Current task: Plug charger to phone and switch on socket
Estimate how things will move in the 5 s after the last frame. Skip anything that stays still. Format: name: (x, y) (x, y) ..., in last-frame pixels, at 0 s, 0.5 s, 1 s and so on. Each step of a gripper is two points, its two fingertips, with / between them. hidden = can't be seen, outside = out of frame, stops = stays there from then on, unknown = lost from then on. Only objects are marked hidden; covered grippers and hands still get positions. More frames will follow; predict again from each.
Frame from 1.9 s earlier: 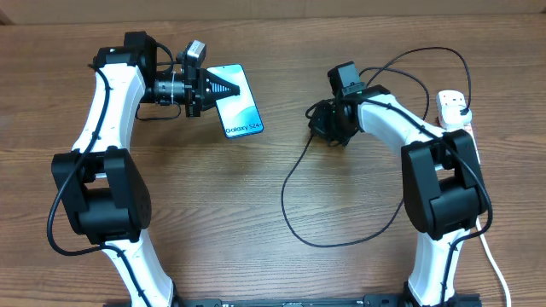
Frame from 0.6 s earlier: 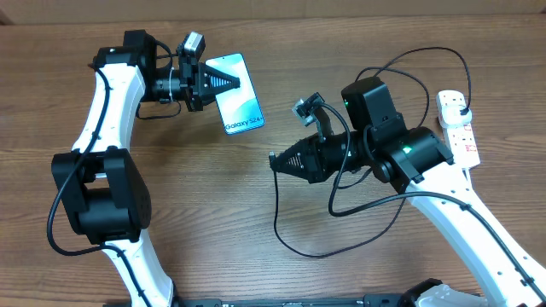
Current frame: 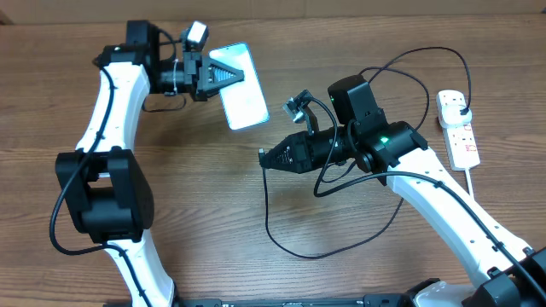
Galaxy S24+ smartphone: (239, 86) (254, 66) (275, 74) (279, 76) (280, 77) stops
robot's left gripper: (244, 75)/(244, 74) (261, 55)/(261, 55) (285, 65)/(285, 65) (284, 65)/(284, 65) (285, 65)/(285, 65) (286, 66)/(286, 66) (286, 66)/(286, 66) (289, 67)/(289, 67) stops
robot's right gripper: (264, 163)/(264, 163) (284, 150)/(284, 150) (287, 148)/(287, 148) (286, 145)/(286, 145) (293, 138)/(293, 138) stops

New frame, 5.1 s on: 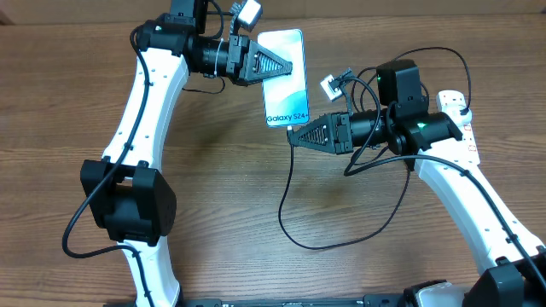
Galaxy S24+ smartphone: (283, 78) (283, 78) (283, 78) (284, 78) (286, 79) (287, 78) (286, 77) (285, 78) (270, 69) (208, 52) (208, 54)
robot's left gripper: (290, 68)/(290, 68) (290, 68)/(290, 68) (290, 68)/(290, 68) (290, 68)/(290, 68) (293, 69)/(293, 69) (293, 69)/(293, 69) (293, 68)/(293, 67) (292, 68)/(292, 68) (268, 55)/(268, 55) (211, 41)/(211, 41) (211, 45)/(211, 45)
robot's right gripper: (293, 139)/(293, 139) (292, 139)/(292, 139) (292, 139)/(292, 139) (292, 139)/(292, 139) (293, 140)/(293, 140) (292, 139)/(292, 139) (291, 135)/(291, 135) (302, 129)/(302, 129) (311, 131)/(316, 134) (292, 120)/(303, 125) (268, 125)/(281, 131)

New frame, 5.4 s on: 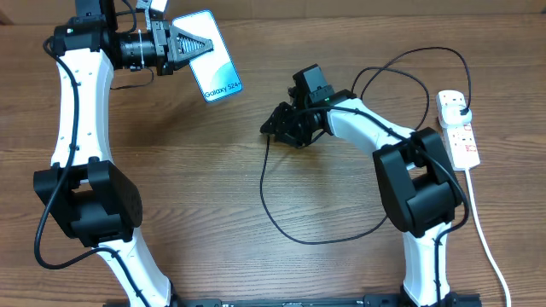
Galaxy S24+ smartphone: (207, 56) (207, 61) (208, 63) (212, 66) (229, 70) (254, 72) (262, 71) (266, 72) stops
black charger cable: (366, 145) (365, 144) (365, 143) (371, 144) (380, 145) (380, 147) (367, 147) stops
robot's left gripper: (211, 45)/(211, 45) (210, 50)/(211, 49) (210, 51)/(210, 51) (212, 58)/(212, 58) (233, 57)/(233, 57) (261, 61)/(261, 60) (266, 59)/(266, 59) (271, 61)/(271, 60) stops
robot's right gripper: (264, 130)/(275, 137) (258, 130)/(265, 135) (260, 133)/(260, 133) (284, 128)/(284, 128) (302, 117)/(303, 117) (294, 149)/(294, 149) (268, 152)/(268, 152) (262, 147)/(262, 147) (272, 148)/(272, 148) stops

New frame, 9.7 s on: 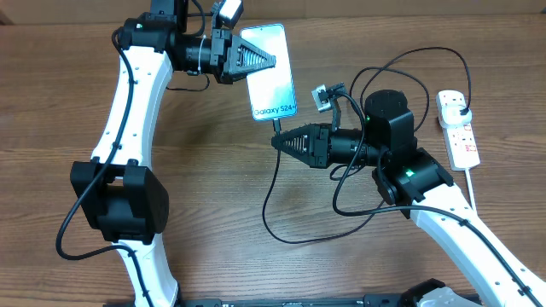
Galaxy S24+ smartphone: (269, 72) (270, 72) (265, 93) (259, 114) (251, 133) (246, 147) (246, 153) (246, 153) (245, 155) stops
black charger cable: (367, 145) (367, 144) (363, 151) (359, 158) (358, 164) (358, 169) stops
robot's left gripper: (274, 61)/(274, 61) (276, 61)/(276, 61) (280, 66)/(280, 66) (265, 102)/(265, 102) (250, 131)/(250, 131) (249, 142)/(249, 142) (249, 146)/(250, 146) (247, 148)/(251, 146) (246, 150)/(248, 149) (244, 151)/(247, 150) (240, 153)/(247, 150)
robot's right gripper: (275, 140)/(275, 140) (274, 140)/(274, 140) (275, 143)/(281, 142) (282, 156)/(293, 157) (287, 161)/(300, 164) stops

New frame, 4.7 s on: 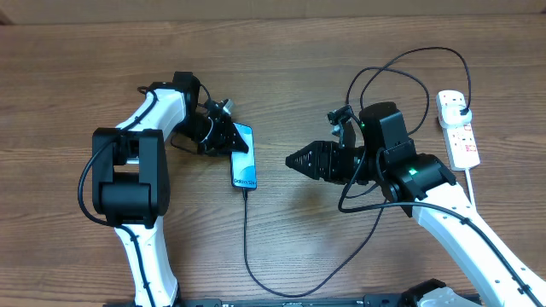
robot's left gripper: (242, 152)/(247, 149) (238, 154)/(246, 150) (237, 155)/(246, 150) (232, 155)/(244, 150) (217, 151)/(233, 147) (195, 109)/(217, 105) (156, 67)/(205, 61) stops
robot's right gripper: (289, 162)/(304, 166) (289, 162)/(304, 166) (289, 162)/(304, 166) (289, 163)/(304, 166) (290, 164)/(304, 167) (309, 179)/(327, 182) (375, 170)/(385, 173) (476, 138)/(477, 140) (501, 118)/(501, 118) (491, 125)/(491, 125) (488, 127)/(488, 127)

